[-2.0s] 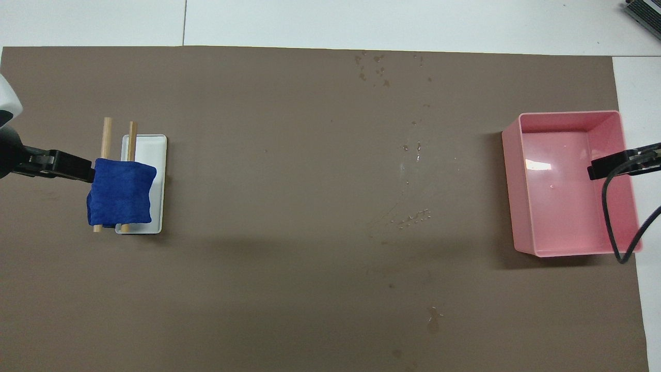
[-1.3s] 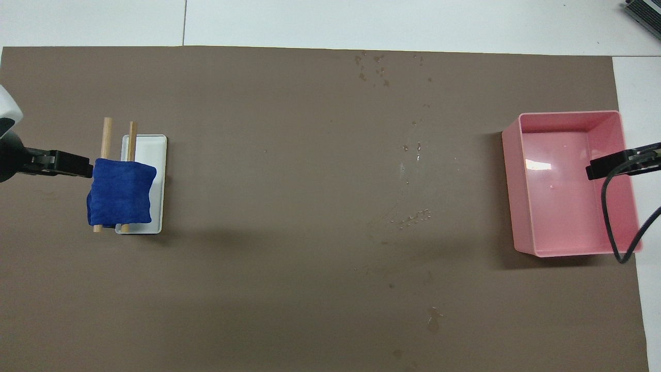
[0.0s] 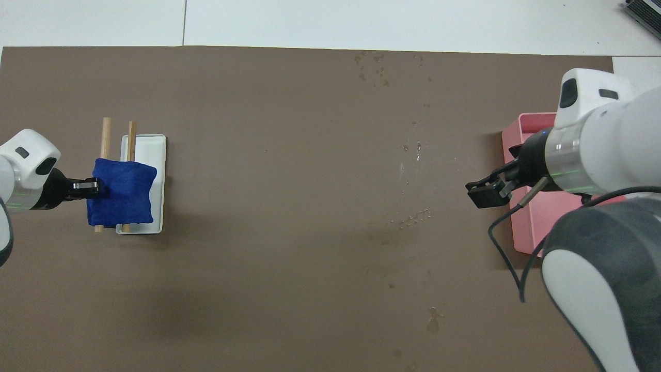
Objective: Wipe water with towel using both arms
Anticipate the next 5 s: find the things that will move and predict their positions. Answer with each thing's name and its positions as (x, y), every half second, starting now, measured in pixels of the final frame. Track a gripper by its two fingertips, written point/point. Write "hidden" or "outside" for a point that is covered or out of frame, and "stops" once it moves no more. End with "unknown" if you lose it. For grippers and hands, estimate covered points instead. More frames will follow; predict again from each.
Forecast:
blue towel: (122, 192) (122, 192) (121, 192) (121, 192) (121, 192) (121, 192) (122, 191) (122, 190) (113, 174) (189, 159) (268, 165)
robot's left gripper: (102, 189)/(92, 191) (98, 188)/(88, 190) (65, 173)/(64, 173) (72, 158)/(56, 163) (79, 173)/(61, 179) (92, 172)/(75, 177) (98, 176)/(88, 178) (92, 176)/(90, 177) (90, 158)/(88, 159) (152, 138)/(152, 140) (240, 142)/(241, 145)
robot's right gripper: (514, 154)/(474, 187) (479, 173)/(444, 205) (461, 171)/(427, 206) (421, 181)/(389, 217) (418, 180)/(386, 216) (414, 183)/(382, 218) (411, 185)/(379, 220) (411, 185)/(379, 220) (411, 185)/(379, 220) (403, 186)/(369, 220) (371, 199)/(335, 232)

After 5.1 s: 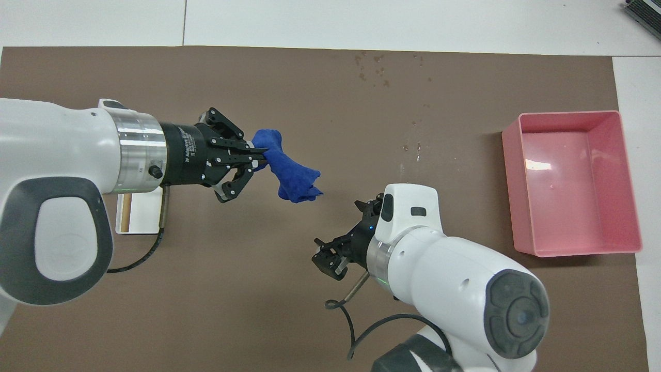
blue towel: (287, 168) (330, 201) (334, 210) (335, 207) (335, 201) (344, 205) (365, 207) (378, 211) (380, 215) (370, 219) (382, 221)
robot's left gripper: (261, 150)/(261, 153) (311, 186)/(312, 188) (322, 203)/(323, 206) (323, 205)/(323, 208) (323, 205)/(323, 208) (327, 208)/(327, 213) (294, 166)/(292, 213) (210, 122)/(190, 170) (159, 149)/(112, 170) (113, 186)/(55, 183) (96, 184)/(38, 182)
robot's right gripper: (359, 206)/(322, 241) (356, 205)/(320, 241) (364, 194)/(330, 230) (367, 191)/(333, 225) (351, 203)/(342, 211) (361, 207)/(357, 211) (400, 208)/(397, 212) (405, 214)/(402, 218) (389, 218)/(385, 220) (375, 221)/(371, 222) (404, 220)/(401, 222)

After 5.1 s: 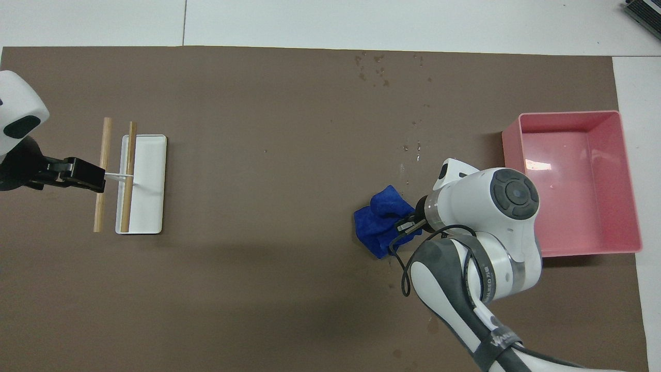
blue towel: (384, 221) (407, 208) (422, 184) (430, 149) (444, 120) (432, 121) (413, 130) (406, 145) (418, 156) (410, 172) (398, 190)
robot's left gripper: (96, 184)/(38, 182) (93, 185)/(35, 183) (86, 176)/(28, 175) (97, 169)/(41, 170) stops
robot's right gripper: (409, 219)/(406, 220) (428, 195)/(425, 198) (442, 170)/(439, 173) (442, 134)/(439, 137) (466, 103)/(463, 107) (444, 117)/(441, 120) (419, 135)/(416, 136) (408, 154)/(405, 155) (423, 165)/(420, 166) (412, 184)/(409, 184) (396, 202)/(393, 201)

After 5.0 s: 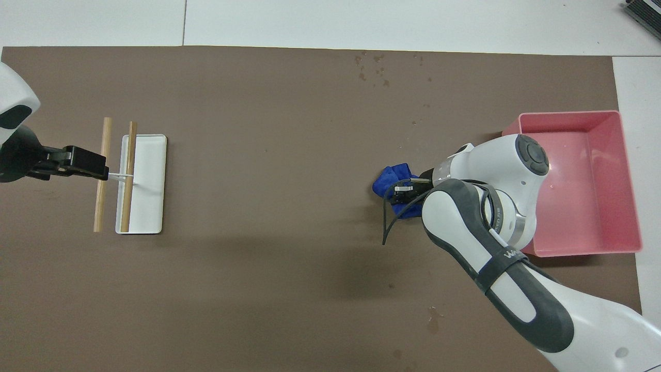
blue towel: (399, 190) (372, 206) (348, 214) (375, 208) (424, 193) (433, 191) (419, 201) (416, 202) (431, 190) (495, 183) (582, 182)
robot's right gripper: (396, 201)/(393, 201) (369, 215)/(365, 214) (342, 218)/(338, 217) (384, 215)/(381, 215) (437, 198)/(434, 199) (451, 194)/(448, 196) (411, 215)/(408, 215) (402, 212)/(399, 212) (441, 186)/(437, 187) (495, 179)/(491, 180) (606, 181)/(602, 184)

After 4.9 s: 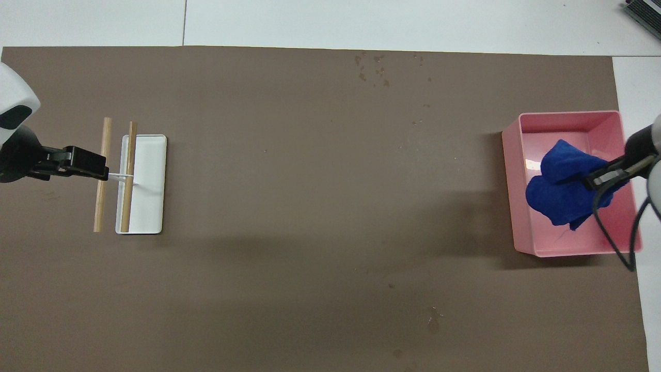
blue towel: (569, 184) (605, 177) (576, 181) (555, 190) stops
robot's right gripper: (588, 181)/(583, 183) (640, 165)/(636, 169) (605, 180)/(601, 183) (625, 166)/(595, 189) (637, 156)/(592, 180) (647, 172)/(591, 192) (643, 176)/(585, 191) (635, 169)/(580, 183) (640, 170)/(584, 181) (649, 171)/(592, 179) (646, 171)/(589, 179)

